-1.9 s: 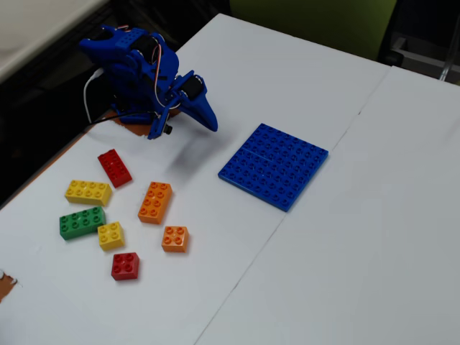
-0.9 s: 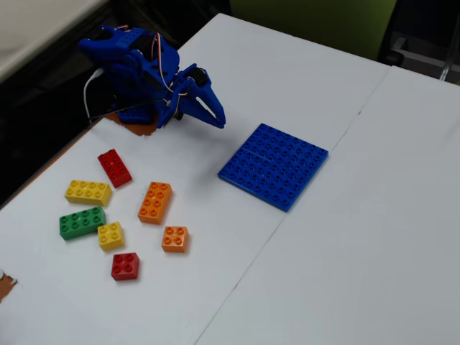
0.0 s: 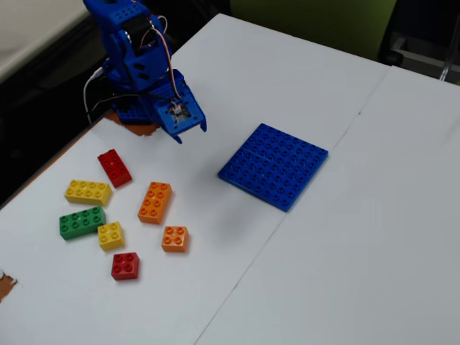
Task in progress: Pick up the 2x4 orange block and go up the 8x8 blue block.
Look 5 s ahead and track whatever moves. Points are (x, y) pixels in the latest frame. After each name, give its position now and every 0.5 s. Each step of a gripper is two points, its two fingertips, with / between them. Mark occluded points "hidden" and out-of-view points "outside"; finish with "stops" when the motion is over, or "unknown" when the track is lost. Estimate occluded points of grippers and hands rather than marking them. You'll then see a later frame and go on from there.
orange 2x4 block: (155, 203) (155, 203) (155, 203) (155, 203) (155, 203) (156, 194) (181, 164) (237, 110) (271, 105) (276, 123) (272, 133)
gripper: (183, 142)/(203, 133) (154, 166)/(200, 164) (145, 192)/(185, 196) (138, 199)/(176, 200) (140, 203)/(171, 204) (145, 203)/(163, 203) (169, 169)/(188, 165) (232, 109)/(251, 99) (264, 115)/(280, 103) (267, 135)/(281, 125) (263, 140)/(276, 129)

